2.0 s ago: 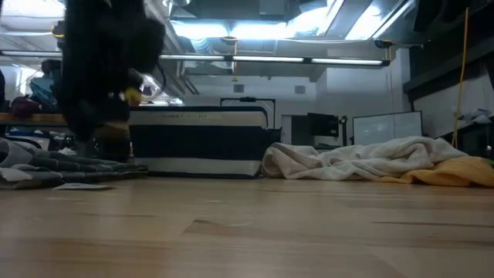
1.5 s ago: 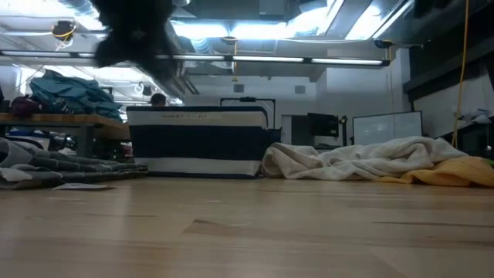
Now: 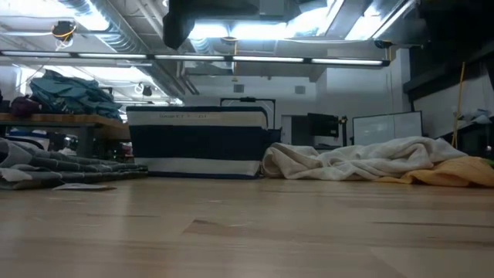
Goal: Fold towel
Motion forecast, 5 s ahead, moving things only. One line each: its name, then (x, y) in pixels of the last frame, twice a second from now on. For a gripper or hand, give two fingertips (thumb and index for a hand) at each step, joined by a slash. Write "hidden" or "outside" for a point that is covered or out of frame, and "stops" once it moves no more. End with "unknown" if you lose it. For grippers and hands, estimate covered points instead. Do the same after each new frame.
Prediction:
cream plaid towel: (363, 160) (363, 160) (363, 160) (363, 160) (363, 160) (363, 160) (363, 160) (363, 160) (364, 159) (360, 146) (350, 124)
left gripper: (258, 11)/(261, 0) (257, 15)/(263, 0) (254, 19)/(264, 0) (252, 31)/(264, 10) (252, 52)/(265, 34) (254, 42)/(267, 25) (256, 29)/(269, 11) stops
right gripper: (434, 64)/(457, 63) (427, 105)/(445, 107) (423, 117)/(442, 118) (427, 118)/(448, 120) (422, 117)/(444, 120) (424, 129)/(448, 130) (427, 142)/(450, 141) (425, 143)/(438, 143) (420, 140)/(424, 140) (385, 98)/(389, 98) (356, 41)/(361, 41)
human hand on the left: outside outside outside outside outside outside outside outside outside (292, 134)/(289, 141) (311, 138)/(308, 145)

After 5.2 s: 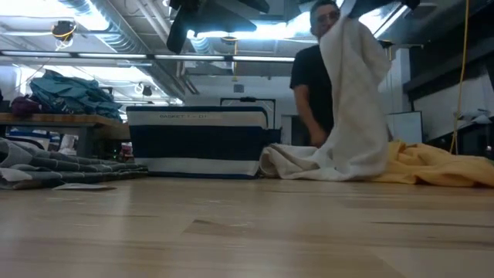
cream plaid towel: (345, 114) (344, 105) (341, 105) (337, 118) (337, 117) (344, 104) (345, 97) (340, 94) (335, 92) stops
left gripper: (256, 29)/(269, 10) (259, 34)/(271, 14) (256, 51)/(269, 32) (262, 64)/(275, 41) (286, 36)/(296, 9) (291, 25)/(306, 1) (291, 31)/(309, 6) (293, 23)/(305, 4) (289, 7)/(295, 0) outside outside
right gripper: (348, 18)/(354, 19) (343, 7)/(348, 7) (334, 8)/(339, 9) (325, 29)/(331, 30) (327, 29)/(333, 31) (341, 6)/(346, 7) outside outside outside outside outside
human hand on the right: outside outside (416, 142)/(420, 149) outside (386, 142)/(388, 147) (391, 132)/(391, 138) (390, 133)/(390, 139) outside outside (394, 140)/(397, 146) outside

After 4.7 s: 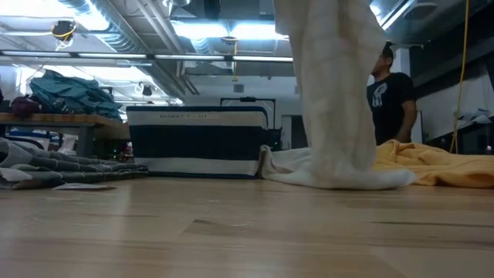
cream plaid towel: (334, 91) (330, 92) (323, 93) (282, 91) (266, 100) (274, 104) (272, 102) (266, 100) (260, 100) (257, 101) (254, 103)
right gripper: outside outside outside outside outside (335, 42)/(340, 38) (325, 70)/(331, 69) (312, 79)/(317, 76) (286, 54)/(296, 65) (272, 61)/(286, 72) (261, 76)/(279, 82)
human hand on the left: outside outside outside (336, 89)/(332, 85) (333, 83)/(330, 80) (331, 76)/(326, 73) (330, 79)/(326, 80) (331, 75)/(327, 73) (338, 70)/(334, 68) outside outside
human hand on the right: (394, 140)/(397, 146) outside outside (346, 71)/(340, 64) (347, 80)/(341, 83) (346, 69)/(341, 58) (343, 66)/(337, 66) (348, 60)/(343, 61) (349, 64)/(341, 60) (360, 85)/(355, 83) (373, 111)/(371, 112)

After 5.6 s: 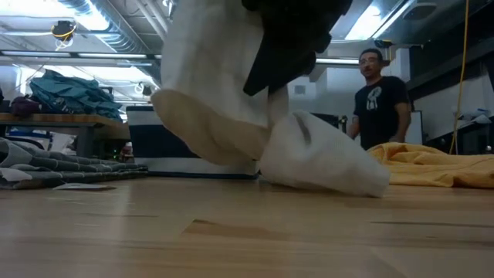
cream plaid towel: (251, 104) (250, 104) (260, 105) (289, 104) (328, 100) (343, 98) (362, 100) (372, 99) (380, 96) (379, 94) (367, 92)
right gripper: (248, 94)/(270, 94) (260, 80)/(271, 77) (285, 28)/(290, 27) outside outside outside outside outside outside outside outside

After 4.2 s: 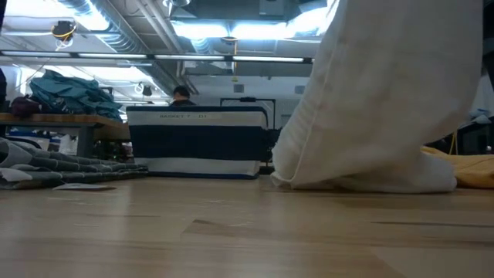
cream plaid towel: (384, 95) (376, 93) (359, 91) (346, 91) (335, 91) (326, 92) (326, 93) (343, 91) (339, 91) (337, 90) (334, 89)
left gripper: outside (164, 12)/(203, 21) (161, 5)/(200, 17) (176, 19)/(218, 12) (191, 37)/(221, 25) (195, 63)/(213, 53) (192, 82)/(203, 76) (225, 40)/(230, 37) outside outside outside

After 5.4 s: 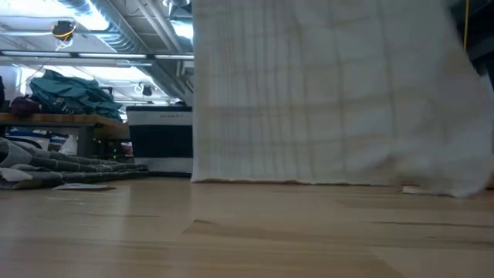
cream plaid towel: (332, 89) (320, 91) (300, 94) (279, 95) (269, 91) (270, 90) (280, 91) (289, 92) (291, 92) (269, 90) (260, 89)

